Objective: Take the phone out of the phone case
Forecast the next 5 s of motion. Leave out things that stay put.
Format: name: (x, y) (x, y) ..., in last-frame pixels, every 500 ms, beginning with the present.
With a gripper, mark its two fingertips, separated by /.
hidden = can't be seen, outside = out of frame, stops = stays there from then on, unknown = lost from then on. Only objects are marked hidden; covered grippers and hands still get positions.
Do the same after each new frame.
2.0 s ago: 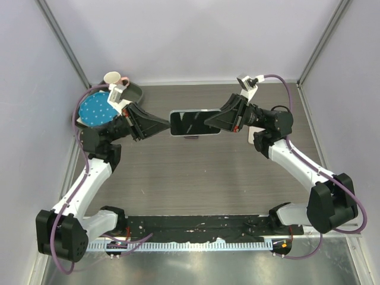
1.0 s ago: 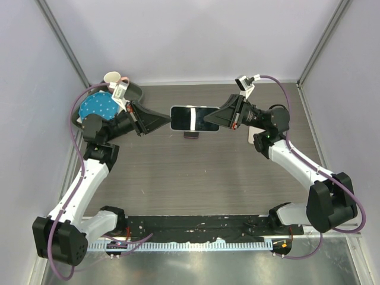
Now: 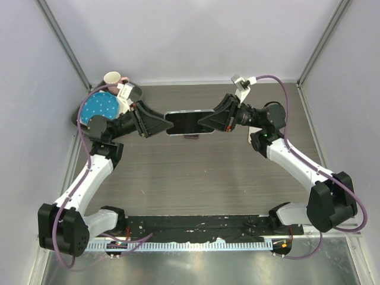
black phone in clear case: (189, 122) (184, 121) (180, 119) (179, 121) (179, 123) (178, 120) (174, 111) (179, 122) (178, 133) (173, 103) (180, 116)
robot's left gripper: (173, 119)/(173, 123) (176, 121)/(175, 123) (176, 122)/(176, 122) (176, 125)/(176, 126) (174, 125)/(173, 127) (174, 122)/(174, 124) (168, 113)/(169, 113) (173, 123)/(173, 124) (173, 137)/(172, 139) (174, 112)/(174, 114) (168, 116)/(170, 118)
robot's right gripper: (198, 121)/(198, 120) (190, 120)/(189, 119) (188, 117)/(188, 116) (197, 119)/(194, 110) (217, 107)/(230, 90) (234, 111)/(250, 99) (236, 131)/(248, 117) (211, 122)/(218, 109) (212, 135)/(209, 120) (220, 132)/(217, 116) (222, 129)/(224, 111)

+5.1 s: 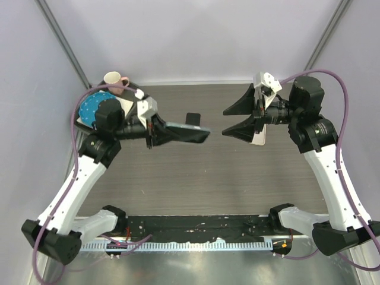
black phone in clear case: (185, 132) (186, 145) (180, 130) (178, 127) (177, 127) (176, 128) (175, 129) (175, 133) (179, 143) (183, 151) (193, 146)
robot's left gripper: (180, 133)/(180, 136) (177, 140)/(178, 144) (174, 131)/(175, 134) (172, 127)/(173, 130) (170, 125)/(171, 128) (171, 127)/(172, 130) (170, 127)/(171, 129) (170, 132)/(171, 135) (176, 151)/(177, 154) (174, 153)/(175, 156) (186, 167)/(186, 169)
robot's right gripper: (223, 131)/(224, 113) (223, 142)/(218, 124) (207, 113)/(203, 103) (210, 127)/(204, 116) (205, 117)/(200, 109) (206, 112)/(200, 104) (193, 115)/(192, 114) (193, 124)/(191, 122) (199, 145)/(198, 143) (197, 144)/(196, 144) (215, 127)/(214, 126)

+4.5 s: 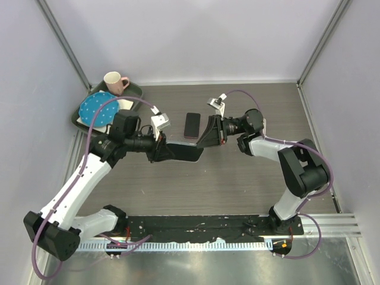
black phone in clear case: (183, 151) (194, 145) (202, 136) (199, 116) (198, 112) (201, 113) (201, 111) (201, 109) (201, 110) (202, 110) (199, 109)
robot's left gripper: (174, 155)/(175, 157) (187, 166)/(187, 167) (196, 143)/(196, 144) (195, 121)/(195, 121) (195, 119)/(195, 118) stops
robot's right gripper: (197, 145)/(196, 144) (216, 127)/(214, 126) (227, 106)/(233, 102) (226, 118)/(229, 118) (221, 116)/(222, 114) (220, 114)/(220, 114) (221, 112)/(221, 111) (221, 110)/(221, 109) (224, 104)/(224, 102) (223, 107)/(223, 105) (222, 107)/(222, 107)

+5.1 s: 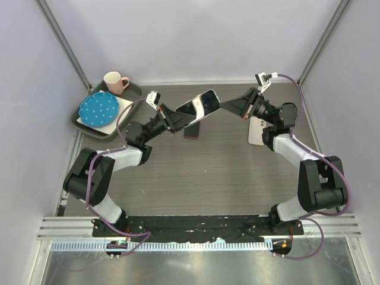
black phone in clear case: (198, 109) (191, 104) (189, 102) (188, 104) (188, 108) (192, 115) (198, 116) (201, 121) (202, 129) (202, 136) (200, 137)
robot's left gripper: (196, 117)/(196, 116) (192, 112)/(191, 112) (192, 112)/(190, 111) (195, 113)/(193, 113) (201, 121)/(199, 122) (200, 127)/(199, 128) (200, 127)/(200, 127) (201, 131)/(200, 133) (201, 141)/(200, 146) (202, 147)/(201, 152) (203, 150)/(202, 153)
robot's right gripper: (219, 105)/(219, 105) (210, 98)/(210, 98) (207, 96)/(207, 96) (203, 95)/(203, 95) (200, 100)/(200, 100) (207, 110)/(206, 108) (203, 120)/(202, 119) (204, 123)/(204, 121) (208, 132)/(208, 130) (207, 136)/(208, 134) (205, 136)/(205, 135)

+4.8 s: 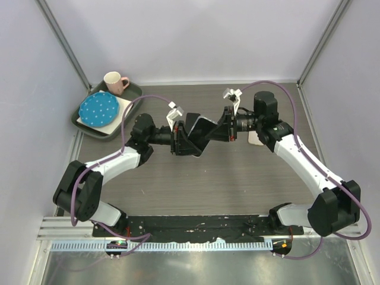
black phone in clear case: (201, 137) (200, 138) (200, 140) (201, 144) (200, 149) (197, 153) (194, 154) (192, 157) stops
robot's left gripper: (202, 149)/(202, 153) (203, 151)/(203, 153) (204, 153)/(203, 155) (202, 160)/(202, 161) (199, 162)/(199, 163) (194, 165)/(194, 167) (189, 165)/(188, 167) (185, 169)/(185, 171) (188, 166)/(188, 168) (192, 161)/(192, 163) (193, 159)/(193, 161)
robot's right gripper: (206, 136)/(206, 135) (204, 136)/(205, 133) (207, 123)/(209, 114) (201, 119)/(203, 115) (202, 130)/(202, 129) (199, 135)/(199, 135) (199, 138)/(199, 137) (198, 141)/(198, 141) (204, 145)/(204, 140) (205, 151)/(205, 146) (205, 150)/(206, 144)

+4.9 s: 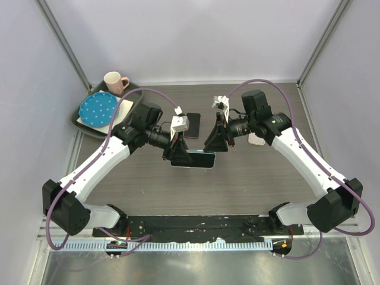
black phone in clear case: (193, 159) (192, 155) (192, 152) (191, 151) (193, 144) (195, 137) (195, 138) (194, 140) (191, 142) stops
robot's left gripper: (193, 159)/(193, 161) (192, 156)/(192, 158) (192, 152)/(191, 154) (191, 150)/(191, 153) (195, 145)/(194, 147) (194, 136)/(193, 138) (194, 136)/(193, 138) (192, 142)/(192, 143) stops
robot's right gripper: (205, 150)/(205, 144) (210, 146)/(211, 139) (216, 148)/(217, 139) (214, 151)/(214, 141) (212, 157)/(210, 149) (212, 155)/(209, 148) (211, 151)/(210, 147) (212, 161)/(210, 157) (211, 162)/(209, 154) (208, 157)/(208, 153) (208, 157)/(207, 154)

